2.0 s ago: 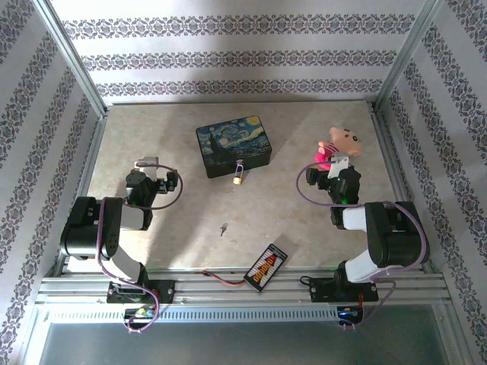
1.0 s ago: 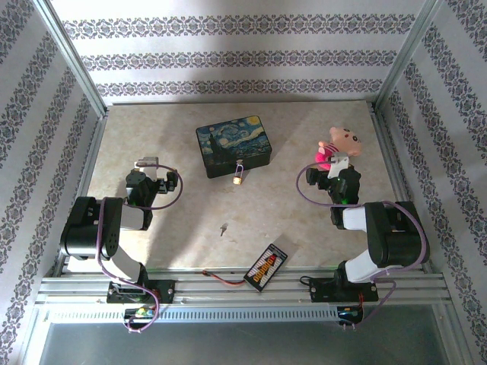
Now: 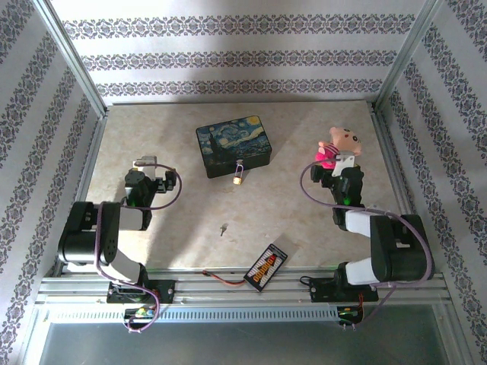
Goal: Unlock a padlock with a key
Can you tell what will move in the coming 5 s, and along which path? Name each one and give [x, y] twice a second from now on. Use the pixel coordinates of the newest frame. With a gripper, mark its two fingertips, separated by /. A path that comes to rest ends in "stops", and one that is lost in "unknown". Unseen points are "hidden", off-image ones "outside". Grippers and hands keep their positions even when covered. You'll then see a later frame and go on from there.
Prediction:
robot's left gripper: [146, 165]/[172, 166] [137, 160]/[163, 155] [190, 201]/[215, 202] [211, 217]/[225, 219] [219, 227]/[230, 228] [223, 229]/[232, 230] [230, 224]/[235, 225] [230, 224]/[235, 224] [228, 226]/[232, 227] [233, 221]/[233, 221] [233, 204]/[233, 204]
robot's right gripper: [319, 160]/[345, 161] [332, 155]/[359, 164] [319, 169]/[347, 178] [315, 174]/[343, 182] [313, 170]/[341, 178] [317, 172]/[345, 181] [315, 173]/[343, 182] [315, 173]/[343, 182] [315, 172]/[343, 181] [314, 172]/[342, 181] [284, 177]/[304, 181]

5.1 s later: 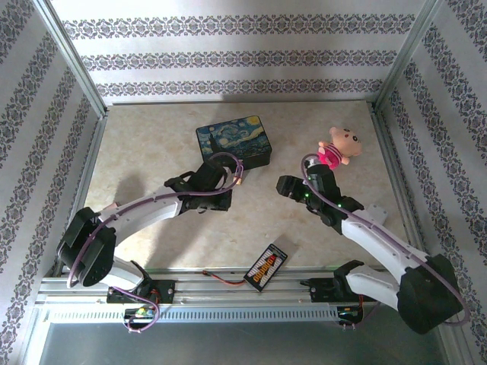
small metal key: hidden hidden hidden hidden hidden [236, 214] hidden hidden hidden hidden [240, 195]
robot's left gripper: [233, 200]/[233, 200] [237, 183]/[237, 183] [234, 198]/[234, 198] [238, 209]/[238, 209] [235, 210]/[244, 211] [193, 195]/[217, 189] [177, 201]/[201, 190] [178, 205]/[201, 194] [178, 205]/[201, 194] [184, 199]/[207, 191] [207, 182]/[219, 185]
robot's right gripper: [279, 179]/[296, 184] [269, 186]/[282, 191] [268, 188]/[281, 193] [267, 192]/[280, 195] [266, 196]/[278, 198] [237, 202]/[245, 198] [233, 214]/[240, 209] [232, 216]/[239, 211] [235, 213]/[235, 213] [241, 206]/[241, 206] [245, 194]/[245, 194]

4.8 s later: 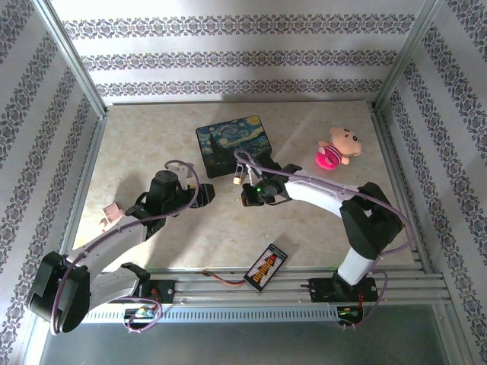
small metal key: [240, 198] [240, 189] [240, 188] [240, 188] [239, 188] [236, 187] [227, 189] [226, 189] hidden hidden hidden
robot's left gripper: [201, 186]/[216, 186] [228, 181]/[236, 185] [234, 189]/[240, 190] [238, 185]/[242, 186] [241, 186]/[241, 186] [235, 183]/[235, 183] [227, 184]/[227, 184] [226, 187]/[226, 187] [226, 188]/[226, 188] [227, 189]/[227, 189] [212, 177]/[220, 172]
robot's right gripper: [243, 199]/[243, 199] [243, 192]/[243, 192] [242, 190]/[242, 190] [242, 189]/[242, 189] [241, 189]/[241, 189] [256, 188]/[261, 188] [236, 193]/[243, 188] [225, 196]/[232, 187] [220, 198]/[226, 188] [223, 192]/[223, 192] [224, 195]/[224, 195]

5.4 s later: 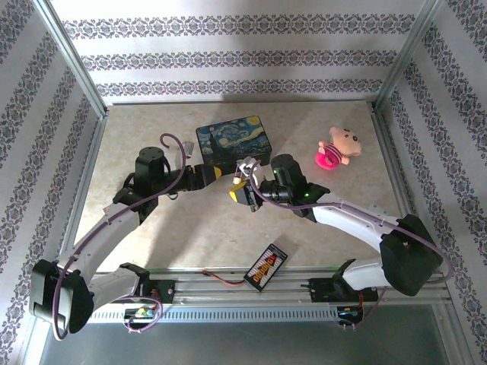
small metal key: [232, 189] [229, 193] [225, 197] [225, 196] [226, 195] [226, 194] [223, 186] [219, 173] [220, 168] hidden hidden
robot's left gripper: [216, 172]/[222, 171] [222, 181]/[225, 184] [225, 191]/[225, 194] [230, 186]/[229, 187] [227, 187]/[227, 188] [228, 191]/[228, 192] [226, 182]/[226, 182] [219, 164]/[219, 164] [220, 161]/[220, 161] [222, 157]/[222, 157] [223, 156]/[223, 156]
robot's right gripper: [229, 192]/[229, 192] [221, 203]/[221, 203] [221, 203]/[221, 203] [221, 202]/[221, 202] [221, 201]/[221, 201] [221, 201]/[221, 201] [220, 198]/[221, 196] [227, 182]/[231, 177] [229, 167]/[232, 163] [221, 164]/[223, 162] [221, 163]/[221, 162]

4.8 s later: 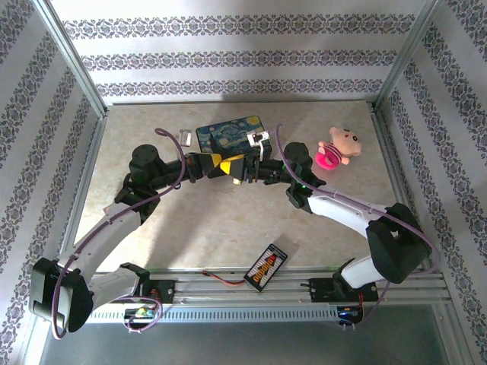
small metal key: hidden hidden hidden hidden [240, 163] [259, 173] [279, 183] [288, 188] stops
robot's left gripper: [222, 156]/[222, 156] [222, 155]/[222, 155] [222, 154]/[222, 154] [219, 152]/[222, 153] [195, 153]/[212, 151] [202, 169]/[227, 167] [231, 175]/[253, 177] [229, 178]/[248, 181] [233, 178]/[248, 181] [239, 173]/[250, 176] [240, 176]/[252, 178]
robot's right gripper: [221, 164]/[222, 162] [221, 163]/[221, 162] [222, 161]/[222, 161] [227, 162]/[227, 162] [242, 167]/[242, 167] [263, 174]/[263, 174] [283, 183]/[283, 183] [290, 192]/[290, 192] stops

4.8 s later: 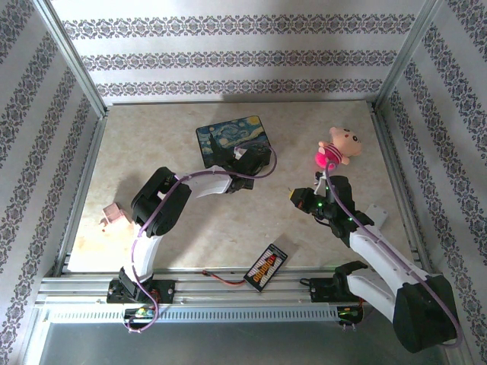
small metal key: [290, 190] [288, 188] [288, 186] [287, 186] [286, 186] [276, 194] [265, 195] [257, 193] stops
robot's left gripper: [241, 175]/[250, 176] [240, 173]/[251, 175] [239, 175]/[249, 176] [240, 175]/[247, 176] [239, 176]/[247, 176] [242, 178]/[249, 178] [245, 185]/[251, 183] [249, 184]/[255, 181] [252, 182]/[257, 178] stops
robot's right gripper: [290, 192]/[290, 192] [289, 190]/[289, 190] [288, 188]/[288, 188] [287, 188]/[287, 188] [286, 188]/[286, 188] [279, 192]/[279, 192] [262, 200]/[262, 200] [259, 191]/[259, 191] [255, 192]/[255, 192] stops

